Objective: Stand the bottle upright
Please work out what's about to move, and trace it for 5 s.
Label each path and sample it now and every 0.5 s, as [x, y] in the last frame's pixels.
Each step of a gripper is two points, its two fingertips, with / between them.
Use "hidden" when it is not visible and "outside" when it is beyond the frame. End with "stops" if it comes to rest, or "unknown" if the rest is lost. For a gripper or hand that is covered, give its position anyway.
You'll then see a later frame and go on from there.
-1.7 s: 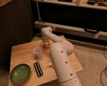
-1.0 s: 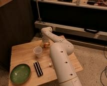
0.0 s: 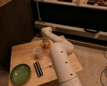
robot's right gripper: [48, 44]/[40, 47] [48, 44]/[40, 47] [48, 44]/[40, 47] [48, 43]/[40, 46] [45, 39]/[37, 44] [52, 40]/[43, 44] [56, 43]/[47, 46] [52, 42]/[45, 49] [53, 45]/[48, 54] [56, 49]/[52, 61] [56, 50]/[53, 61]

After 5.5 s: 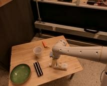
robot's right gripper: [53, 53]/[52, 65] [51, 55]/[50, 66] [49, 58]/[49, 69] [51, 59]/[50, 70] [50, 61]/[50, 68] [50, 61]/[49, 67] [45, 57]/[45, 63] [43, 53]/[43, 63] [47, 56]/[47, 65] [49, 58]/[49, 67] [49, 59]/[49, 68]

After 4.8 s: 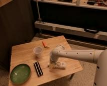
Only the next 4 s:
white plastic bottle: [58, 65] [58, 65] [57, 64] [55, 63] [53, 61] [51, 59] stops
robot's right gripper: [50, 59]/[49, 68] [48, 61]/[48, 67] [47, 63]/[47, 66] [46, 60]/[46, 63] [45, 56]/[45, 60] [44, 54]/[44, 57] [46, 53]/[46, 57] [47, 50]/[46, 59] [48, 50]/[46, 62]

